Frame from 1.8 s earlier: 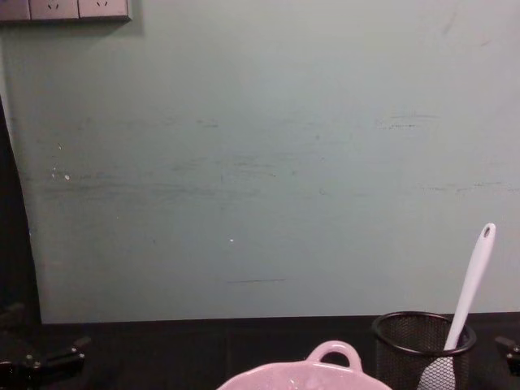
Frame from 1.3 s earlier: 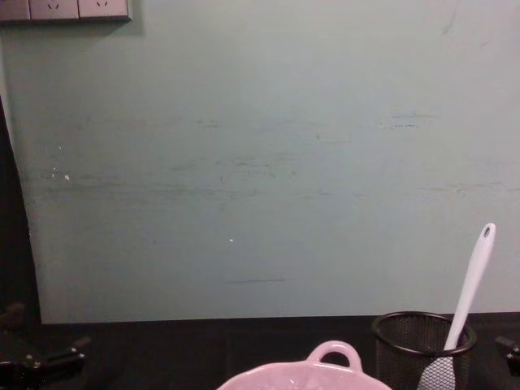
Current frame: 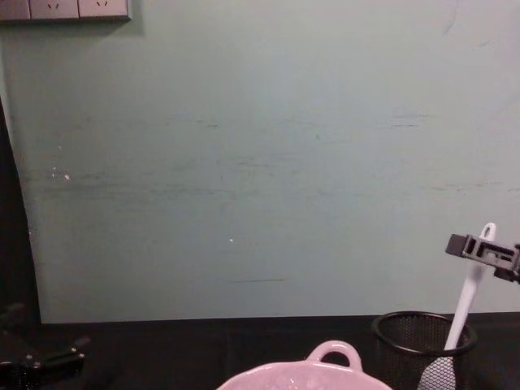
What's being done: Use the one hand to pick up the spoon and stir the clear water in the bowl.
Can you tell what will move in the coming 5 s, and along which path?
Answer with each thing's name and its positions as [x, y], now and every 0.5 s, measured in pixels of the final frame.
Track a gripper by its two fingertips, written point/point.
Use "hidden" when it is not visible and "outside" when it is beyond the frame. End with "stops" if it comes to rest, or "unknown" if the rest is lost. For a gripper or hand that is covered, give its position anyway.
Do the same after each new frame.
white silicone spatula: [457, 328] [457, 328] [457, 328] [456, 304] [436, 235] [422, 195] [421, 194] [321, 224] [272, 292] [261, 332] [322, 316]
robot's right gripper: [453, 244]/[500, 265] [445, 232]/[486, 255] [463, 239]/[483, 250] [468, 226]/[474, 228] [427, 139]/[433, 139] [408, 100]/[415, 101] [410, 102]/[416, 102] [305, 106]/[312, 107] [245, 229]/[252, 227] [245, 235]/[252, 235] [319, 222]/[325, 222]

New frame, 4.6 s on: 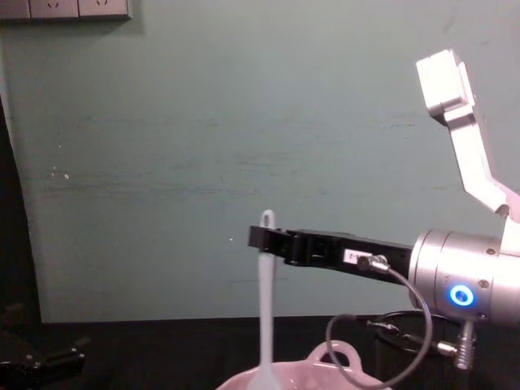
white silicone spatula: [266, 328] [336, 313] [318, 328] [292, 326] [288, 325] [318, 328] [283, 334] [283, 328] [332, 324] [291, 343] [259, 341]
robot's right gripper: [256, 235]/[263, 234] [329, 222]/[336, 222] [309, 231]/[316, 230] [251, 233]/[258, 232] [299, 216]/[306, 216] [327, 225]/[334, 225] [246, 238]/[254, 237] [263, 235]/[270, 235] [339, 224]/[346, 224] [273, 249]/[280, 248] [226, 241]/[233, 240]

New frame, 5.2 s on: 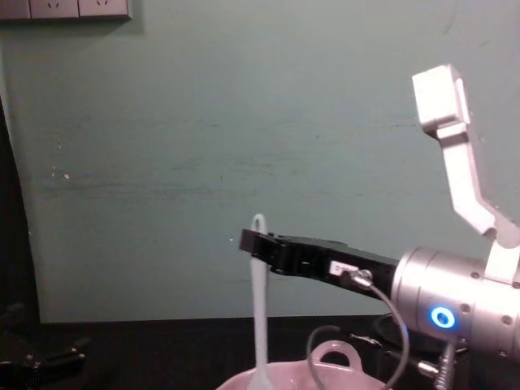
white silicone spatula: [261, 334] [340, 326] [303, 348] [260, 352] [298, 328] [349, 323] [321, 323] [293, 323] [277, 327] [268, 336] [259, 344]
robot's right gripper: [248, 238]/[255, 238] [333, 232]/[339, 232] [299, 243]/[306, 243] [228, 252]/[236, 251] [287, 233]/[293, 234] [337, 229]/[344, 229] [267, 252]/[275, 252] [250, 237]/[257, 238] [307, 220]/[314, 219] [319, 225]/[326, 224] [247, 242]/[255, 241]

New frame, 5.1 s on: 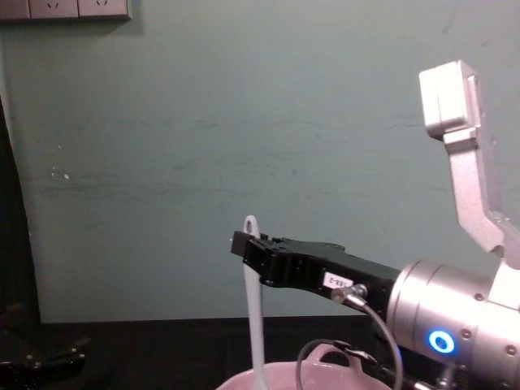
white silicone spatula: [258, 345] [298, 330] [326, 324] [294, 342] [258, 307] [336, 177] [403, 189] [414, 251] [416, 309] [429, 321] [442, 331]
robot's right gripper: [240, 240]/[248, 239] [257, 236]/[264, 235] [321, 229]/[328, 229] [262, 245]/[269, 245] [231, 204]/[239, 204] [318, 72]/[326, 72] [390, 85]/[398, 85] [391, 179]/[398, 180] [410, 218]/[417, 219] [429, 236]/[440, 241] [455, 243]/[489, 261]

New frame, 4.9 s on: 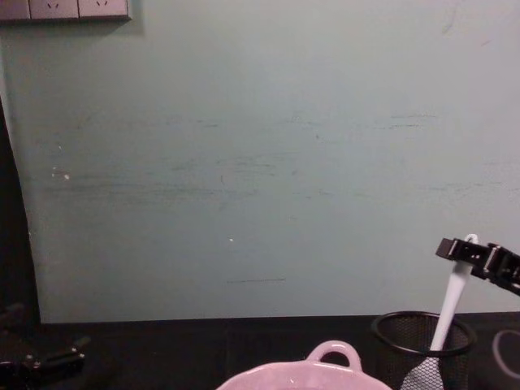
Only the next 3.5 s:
robot's right gripper: [447, 247]/[476, 262] [471, 220]/outside [505, 273]/outside [509, 316]/outside [494, 314]/outside [493, 320]/outside stops

